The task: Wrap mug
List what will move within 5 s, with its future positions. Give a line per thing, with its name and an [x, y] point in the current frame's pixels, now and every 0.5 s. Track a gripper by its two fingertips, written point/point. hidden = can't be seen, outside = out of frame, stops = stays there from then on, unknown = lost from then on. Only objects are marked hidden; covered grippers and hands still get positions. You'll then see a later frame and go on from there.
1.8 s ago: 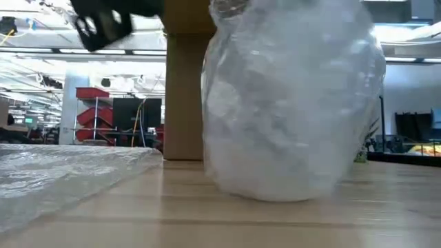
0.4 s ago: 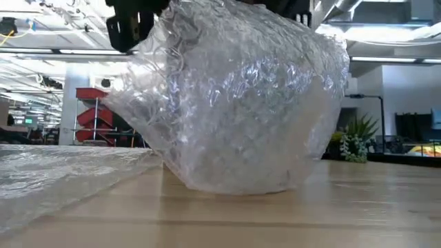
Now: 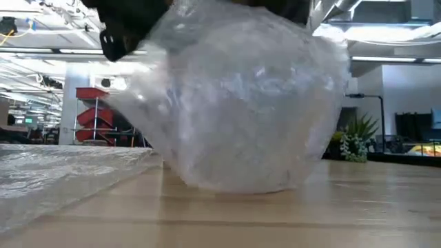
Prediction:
bubble-wrapped patterned mug: [241, 98] [229, 107] [236, 103] [232, 102] [227, 101] [222, 101] [217, 102] [211, 110] [207, 117] stops
right gripper: [231, 52]/[252, 55] [227, 79]/[248, 79] [245, 55]/[262, 55] [241, 54]/[259, 54] [238, 52]/[256, 52] [238, 52]/[254, 52] [238, 54]/[252, 54] [229, 75]/[245, 75] [220, 96]/[238, 96] stops

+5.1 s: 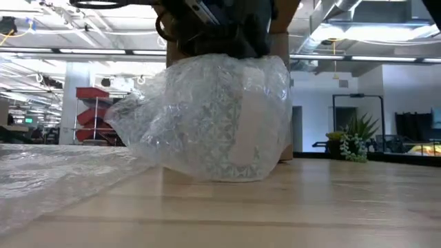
bubble-wrapped patterned mug: [209, 117] [202, 105] [198, 114] [198, 115] [198, 116] [202, 117] [206, 114] [204, 112] [206, 118] stops
right gripper: [220, 95]/[238, 95] [238, 29]/[245, 29] [224, 90]/[238, 90] [231, 70]/[243, 70] [221, 52]/[232, 52] [214, 87]/[228, 87] [221, 67]/[232, 67] [222, 52]/[231, 52] [219, 91]/[232, 91] [221, 80]/[233, 80] [216, 83]/[229, 83]

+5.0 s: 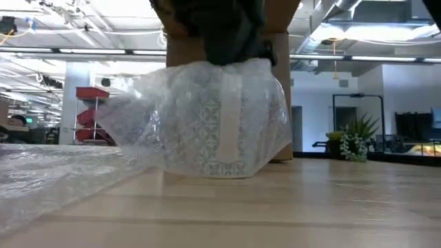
right gripper: [216, 83]/[229, 83] [219, 90]/[232, 90] [216, 56]/[225, 56] [223, 84]/[234, 84] [231, 73]/[240, 73] [227, 71]/[236, 71] [224, 69]/[232, 68] [220, 68]/[229, 66] [226, 72]/[232, 72] [224, 106]/[237, 104] [224, 72]/[236, 73]

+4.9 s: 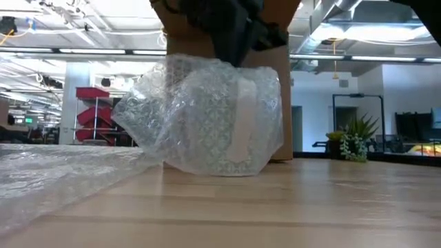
bubble-wrapped patterned mug: [206, 116] [206, 116] [215, 121] hidden hidden hidden hidden hidden hidden hidden hidden
right gripper: [226, 74]/[235, 72] [216, 67]/[241, 77] [212, 97]/[239, 102] outside outside outside outside outside outside outside outside

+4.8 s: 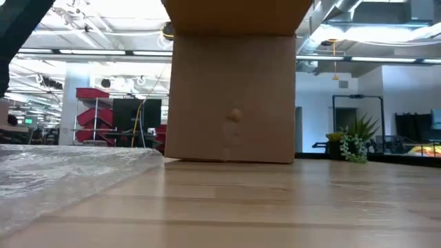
brown cardboard box: [233, 83] [232, 82] [231, 82] [236, 82] [241, 81] [245, 81] [242, 81] [239, 81] [251, 82] [272, 84] [293, 86]

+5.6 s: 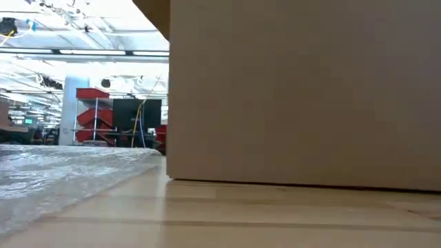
brown cardboard box: [303, 91] [291, 94] [285, 96] [296, 94] [298, 95] [292, 92] [291, 90] [286, 89] stops

